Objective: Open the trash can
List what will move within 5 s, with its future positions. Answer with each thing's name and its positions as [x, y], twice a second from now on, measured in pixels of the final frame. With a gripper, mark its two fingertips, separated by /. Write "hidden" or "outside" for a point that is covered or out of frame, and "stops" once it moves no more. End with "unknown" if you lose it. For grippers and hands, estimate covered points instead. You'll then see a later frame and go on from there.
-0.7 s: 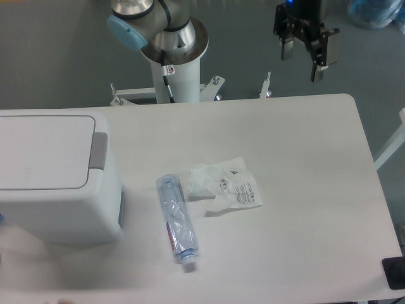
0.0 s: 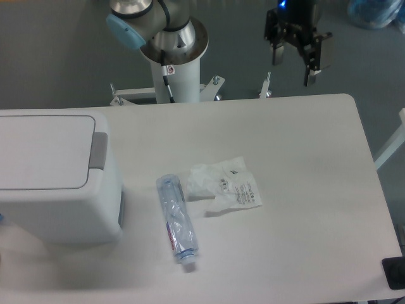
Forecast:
gripper: [313, 80]/[282, 61] [273, 110]/[236, 93] [227, 145]/[180, 136] [178, 157]/[129, 149] [157, 161]/[109, 150] [150, 162]/[104, 150] stops

